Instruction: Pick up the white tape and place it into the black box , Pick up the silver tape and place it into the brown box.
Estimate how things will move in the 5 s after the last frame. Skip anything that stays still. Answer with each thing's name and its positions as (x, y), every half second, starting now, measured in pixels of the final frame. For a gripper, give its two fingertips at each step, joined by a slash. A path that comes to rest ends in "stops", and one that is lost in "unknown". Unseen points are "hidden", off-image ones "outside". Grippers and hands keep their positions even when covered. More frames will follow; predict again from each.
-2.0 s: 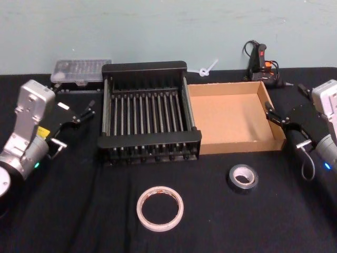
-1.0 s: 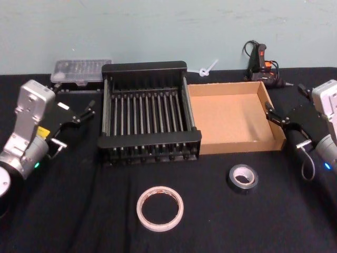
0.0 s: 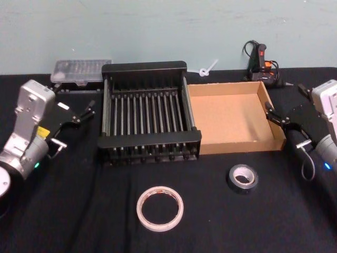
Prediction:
robot's right gripper: (267, 102)/(298, 87) (264, 105)/(294, 91) (257, 123)/(286, 109) (250, 152)/(278, 137) (247, 172)/(274, 156) (244, 175)/(269, 160) (242, 172)/(267, 157) (239, 173)/(264, 158) (239, 173)/(264, 159) (243, 171)/(260, 161) (250, 167)/(255, 165)

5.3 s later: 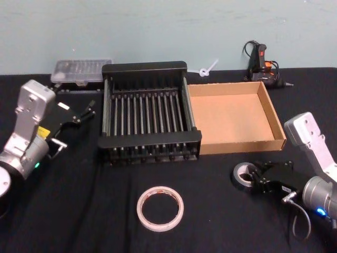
silver tape roll: (246, 177) (246, 161) (247, 129) (242, 103) (238, 103) (234, 108) (231, 112) stops
robot's right gripper: (250, 167)/(255, 165) (250, 154)/(254, 152) (254, 119)/(258, 117) (249, 90)/(254, 88) (240, 93)/(244, 91) (238, 94)/(242, 92) (231, 96)/(247, 89) (226, 98)/(253, 87) (226, 98)/(253, 87) (230, 100)/(256, 87) (235, 128)/(259, 109)

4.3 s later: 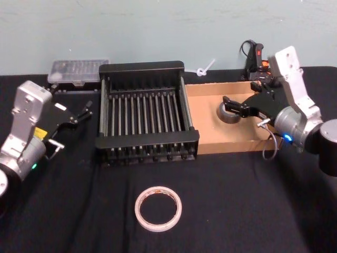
robot's right gripper: (228, 98)/(254, 86) (233, 112)/(259, 96) (230, 149)/(252, 129) (202, 177)/(220, 151) (173, 187)/(187, 158) (156, 198)/(168, 168) (154, 204)/(164, 175) (155, 208)/(165, 178) (154, 207)/(165, 178) (154, 206)/(165, 177) (155, 204)/(164, 180)

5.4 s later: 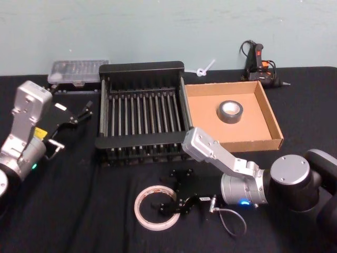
white tape roll: (157, 208) (157, 208) (157, 209) (158, 209) (159, 207) (163, 186) (163, 151) (163, 108) (157, 95) (153, 100) (153, 108)
robot's right gripper: (155, 203)/(164, 181) (156, 201)/(163, 182) (158, 196)/(162, 185) (160, 191)/(162, 188) (160, 188)/(161, 184) (164, 168)/(165, 164) (167, 130)/(169, 126) (169, 90)/(172, 87) (165, 79)/(168, 77) (162, 82)/(164, 80) (158, 84)/(166, 77)

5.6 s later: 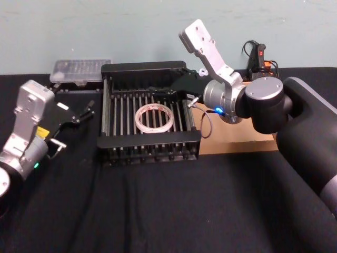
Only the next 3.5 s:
robot's right gripper: (152, 88)/(171, 73) (151, 89)/(172, 72) (166, 78)/(190, 60) (216, 65)/(245, 51) (241, 83)/(272, 70) (243, 93)/(273, 80) stops

